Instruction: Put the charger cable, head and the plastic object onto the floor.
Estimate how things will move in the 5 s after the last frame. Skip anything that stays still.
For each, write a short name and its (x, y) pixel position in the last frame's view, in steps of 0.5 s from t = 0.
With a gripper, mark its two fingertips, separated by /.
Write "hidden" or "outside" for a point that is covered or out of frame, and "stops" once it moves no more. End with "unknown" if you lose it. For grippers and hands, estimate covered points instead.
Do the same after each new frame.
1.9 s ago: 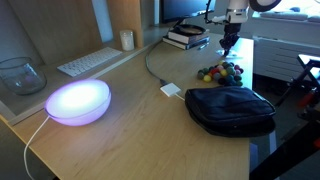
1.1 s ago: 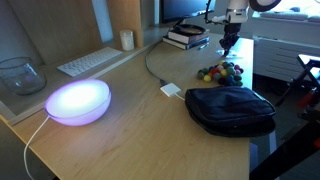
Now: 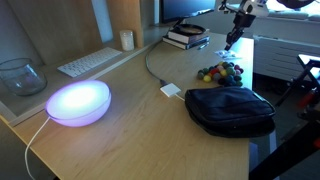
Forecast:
gripper: (227, 50)/(227, 50) (230, 49)/(230, 49) (230, 50)/(230, 50) (230, 50)/(230, 50) (229, 51)/(229, 51) (222, 52)/(222, 52) (220, 55)/(220, 55) (219, 57)/(219, 57) (220, 56)/(220, 56) (222, 56)/(222, 56) (225, 55)/(225, 55)

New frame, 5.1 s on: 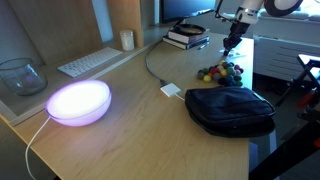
gripper: (225, 55)/(226, 55) (227, 55)/(227, 55) (227, 55)/(227, 55) (227, 55)/(227, 55) (227, 54)/(227, 54) (231, 51)/(231, 51) (232, 49)/(232, 49) (233, 49)/(233, 49) (232, 50)/(232, 50) (232, 53)/(232, 53) (234, 53)/(234, 53)

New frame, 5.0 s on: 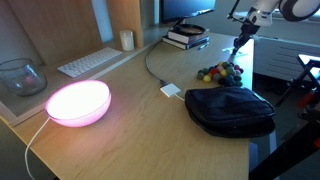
clear plastic packaging: (234, 52) (238, 51) (242, 51) stops
gripper: (234, 53)/(234, 53) (239, 53)/(239, 53) (243, 53)/(243, 53) (246, 52)/(246, 52) (246, 52)/(246, 52) (246, 52)/(246, 52) (245, 50)/(245, 50) (246, 44)/(246, 44) (246, 44)/(246, 44) (245, 47)/(245, 47) (242, 50)/(242, 50)

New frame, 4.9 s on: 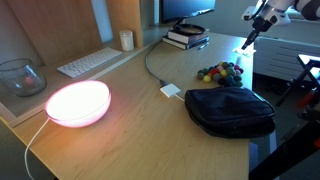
gripper: (243, 49)/(243, 49) (242, 52)/(242, 52) (250, 52)/(250, 52) (261, 57)/(261, 57) (263, 59)/(263, 58) (252, 51)/(252, 51) (251, 51)/(251, 51) (251, 51)/(251, 51) (248, 48)/(248, 48) (248, 37)/(248, 37) (247, 42)/(247, 42)

